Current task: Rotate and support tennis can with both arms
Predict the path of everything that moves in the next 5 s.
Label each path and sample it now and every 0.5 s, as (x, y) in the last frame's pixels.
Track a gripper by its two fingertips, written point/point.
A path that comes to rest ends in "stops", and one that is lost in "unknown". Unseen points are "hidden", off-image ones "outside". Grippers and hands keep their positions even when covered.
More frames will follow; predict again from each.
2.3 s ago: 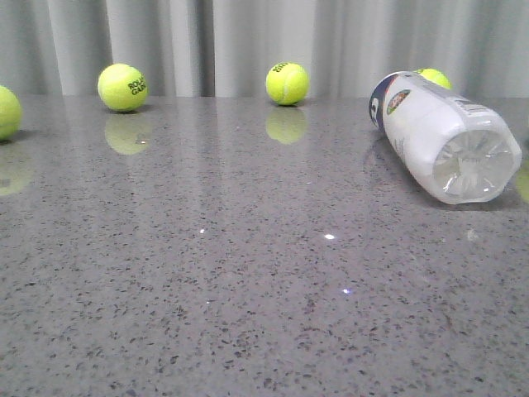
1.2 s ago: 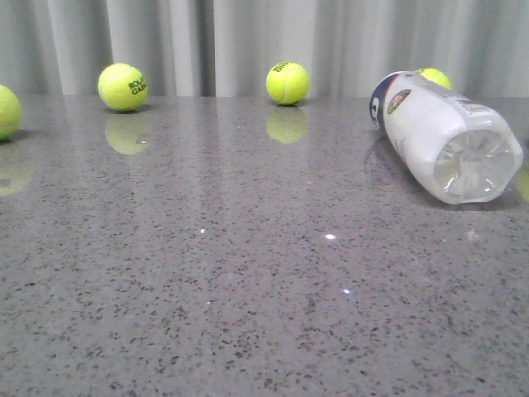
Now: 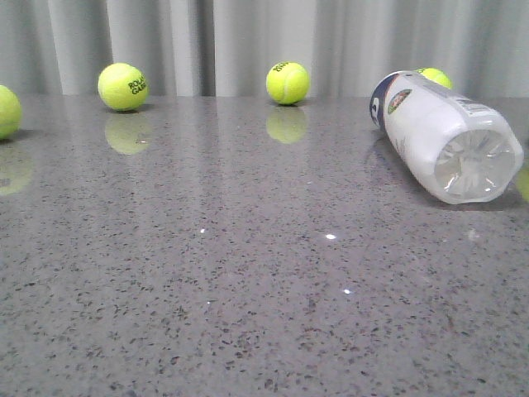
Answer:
white Wilson tennis ball can: (441, 133) (441, 133) (440, 132) (434, 86) (383, 38) (310, 63) (304, 125) (304, 131) (303, 130) (303, 128) (303, 125)
robot's right gripper: outside (428, 10)/(492, 28) (396, 103)/(452, 113) (398, 111)/(446, 120) outside (297, 80)/(293, 52) (297, 136)/(290, 109) (299, 141)/(291, 110) (300, 124)/(292, 92) (299, 122)/(291, 90) (297, 119)/(290, 87)

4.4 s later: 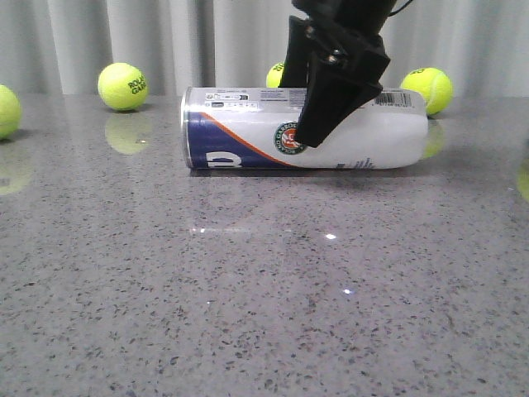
robot's right gripper: (300, 123)/(292, 91) (298, 120)/(290, 87) (294, 115)/(288, 81) (289, 109)/(286, 74) (288, 102)/(286, 67) outside outside outside outside outside outside

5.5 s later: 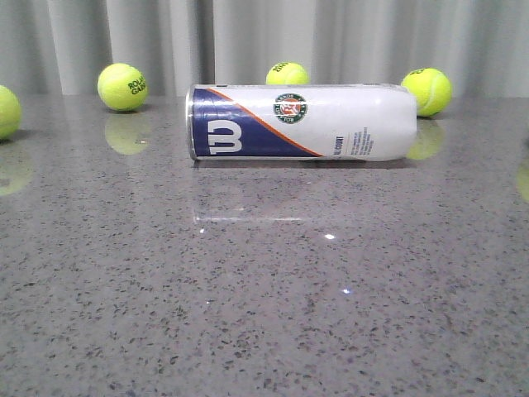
white Wilson tennis ball can: (302, 122) (302, 122) (302, 122) (302, 122) (302, 122) (302, 122) (302, 122) (302, 122) (304, 119) (301, 102) (231, 55)
robot's left gripper: outside outside outside outside outside outside (96, 78)/(126, 25) (172, 106)/(202, 57) (213, 124)/(242, 76) (232, 86)/(234, 82) outside

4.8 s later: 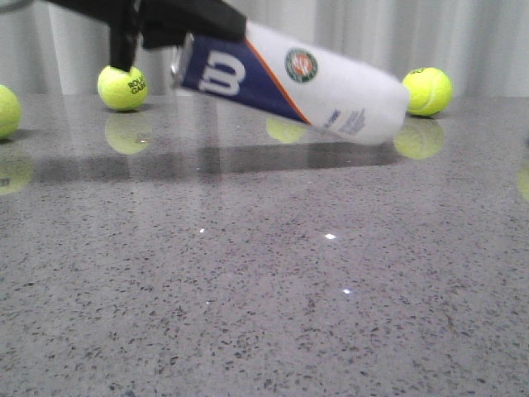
white Wilson tennis ball can: (291, 81) (142, 15) (7, 68) (8, 103) (4, 96) stops
robot's left gripper: (225, 44)/(226, 41) outside outside outside outside outside outside outside outside outside outside

